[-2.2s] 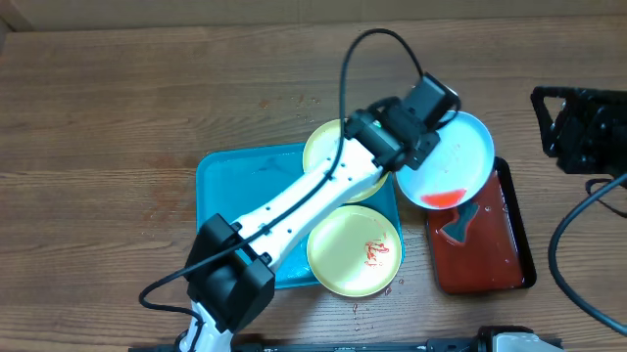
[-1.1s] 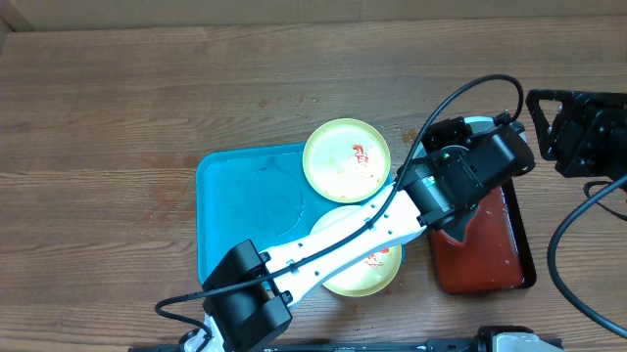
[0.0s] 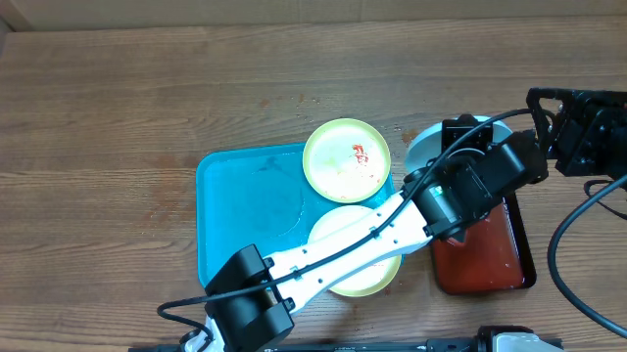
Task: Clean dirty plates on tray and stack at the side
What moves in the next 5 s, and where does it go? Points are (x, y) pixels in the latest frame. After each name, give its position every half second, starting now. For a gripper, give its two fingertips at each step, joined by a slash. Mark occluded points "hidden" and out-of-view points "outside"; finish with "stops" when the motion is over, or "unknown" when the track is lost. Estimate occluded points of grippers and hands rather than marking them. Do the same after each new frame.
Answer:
light blue plate: (458, 152) (447, 154) (357, 126) (271, 111) (225, 140) (179, 169) (151, 187) stops
yellow plate: (346, 160) (346, 160) (346, 160) (346, 160) (346, 160) (346, 160) (346, 160) (346, 160) (346, 160) (340, 169) (333, 178)
yellow plate: (354, 250) (354, 250) (354, 250) (354, 250) (354, 250) (354, 250) (354, 250) (354, 250) (354, 250) (353, 264) (352, 278)
robot's left gripper: (467, 117)/(466, 118) (416, 123)/(416, 123) (310, 107)/(311, 107) (213, 110)/(214, 110) (142, 192)/(142, 191) (115, 215)/(115, 214) (118, 225)/(129, 208) (154, 170)/(171, 159) (286, 158)/(311, 164) (292, 181)/(310, 185) (307, 179)/(308, 179)
robot's right gripper: (530, 96)/(563, 95) (530, 95)/(563, 95) (527, 97)/(559, 98) (502, 94)/(529, 98) (493, 94)/(520, 98) (493, 93)/(520, 98) (492, 93)/(521, 99) (490, 93)/(521, 98) (469, 144)/(496, 154) (447, 182)/(472, 191) (436, 181)/(460, 189)

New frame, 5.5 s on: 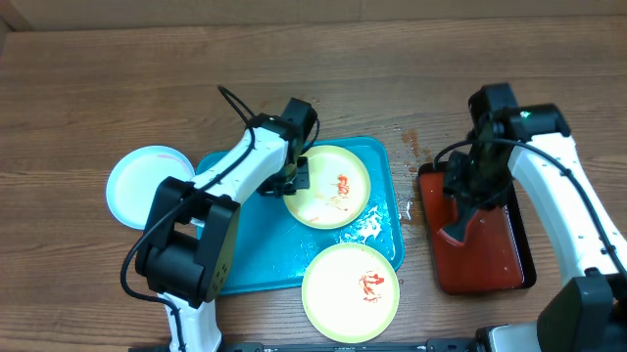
yellow plate: (327, 187) (294, 186) (311, 183) stops
robot's left gripper: (283, 191)/(283, 191) (250, 191)/(251, 191) (269, 179)/(269, 179) (273, 181)/(274, 181) stops
robot's right gripper: (446, 200)/(464, 207) (442, 223)/(463, 234) (458, 213)/(474, 224) (453, 227)/(462, 233) (458, 209)/(458, 209) (474, 179)/(474, 179) (497, 181)/(498, 181) (507, 180)/(507, 180) stops

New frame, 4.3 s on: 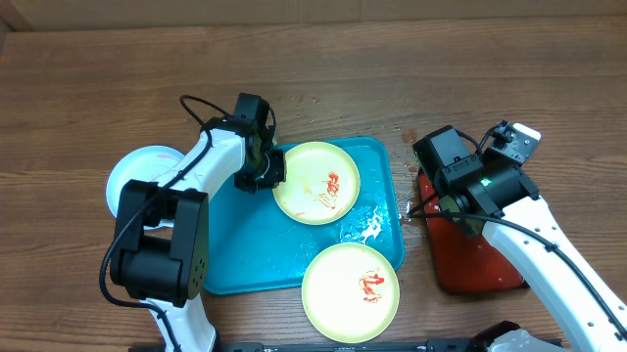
yellow plate: (315, 183) (315, 183) (315, 183) (319, 183) (323, 184) (326, 184) (327, 186) (328, 186) (329, 188) (331, 190) (331, 198)
green and pink sponge: hidden hidden hidden hidden hidden (318, 194) (348, 191) (344, 187) (351, 185) (357, 183) (350, 201)
robot's left gripper: (277, 184)/(277, 184) (277, 184)/(277, 184) (277, 184)/(277, 184) (277, 184)/(277, 184) (283, 184)/(283, 184) (288, 187)/(288, 187) (288, 190)/(288, 190) (288, 192)/(288, 191) (288, 192)/(288, 192) (288, 192)/(288, 192) (293, 196)/(293, 196)
robot's right gripper: (507, 180)/(507, 180) (507, 180)/(507, 180) (495, 181)/(495, 182) (382, 172)/(382, 172) (325, 182)/(325, 182) (316, 208)/(317, 208) (359, 197)/(359, 197) (344, 199)/(344, 199) (327, 195)/(327, 195) (358, 182)/(358, 182) (361, 210)/(361, 210)

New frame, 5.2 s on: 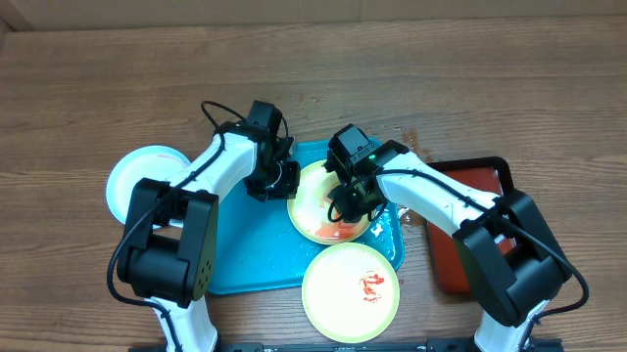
yellow plate: (331, 201) (338, 202) (339, 202) (340, 201) (341, 201) stops
green and pink sponge: (346, 208) (320, 197) (317, 194) (355, 184) (343, 189) (328, 195) (326, 205) (355, 217) (375, 200) (377, 185) (378, 171)
robot's right gripper: (349, 214)/(349, 214) (321, 202)/(321, 202) (318, 198)/(318, 198) (364, 188)/(364, 188) (366, 197)/(367, 197) (331, 206)/(331, 206) (329, 211)/(329, 211) (360, 227)/(360, 227) (387, 209)/(387, 209) (367, 177)/(367, 177) (379, 173)/(380, 173)

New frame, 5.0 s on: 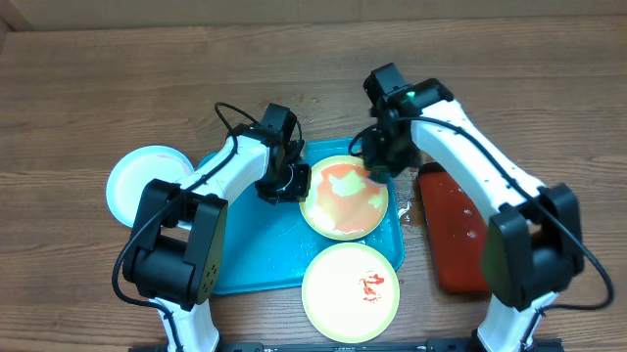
yellow plate: (344, 198) (340, 190) (337, 164) (326, 150) (316, 150) (306, 150) (302, 148) (299, 145) (294, 137) (291, 133) (289, 130)
green and pink sponge: (378, 170) (450, 180) (476, 198) (471, 220) stops
robot's left gripper: (302, 199)/(302, 199) (299, 180)/(299, 180) (288, 161)/(288, 161) (279, 145)/(280, 145) (258, 142)/(258, 142) (261, 133)/(261, 133) (259, 120)/(259, 120) (275, 120)/(276, 120) (277, 116)/(277, 117) (273, 111)/(273, 111) (273, 111)/(273, 111)
robot's right gripper: (385, 173)/(386, 173) (464, 175)/(464, 175) (484, 201)/(484, 201) (480, 218)/(480, 218) stops

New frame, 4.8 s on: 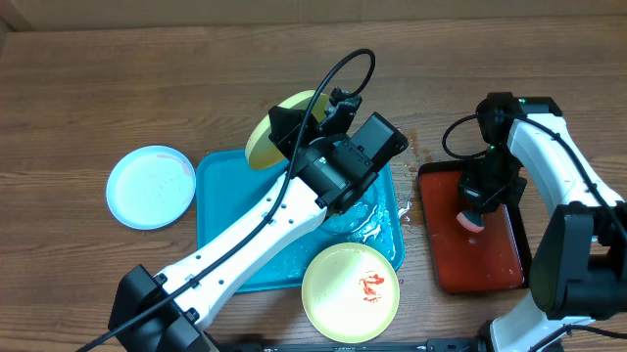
yellow plate: (289, 130) (289, 130) (289, 130) (313, 159) (270, 142) (224, 159) (178, 175) (150, 187) stops
robot's left gripper: (273, 111)/(273, 111) (273, 111)/(273, 111) (272, 111)/(272, 111) (278, 146)/(279, 146) (213, 156)/(214, 156) (139, 211)/(139, 211) (140, 226)/(140, 226) (117, 224)/(123, 212) (127, 197)/(136, 186) (264, 197)/(279, 199) (296, 267)/(310, 275)

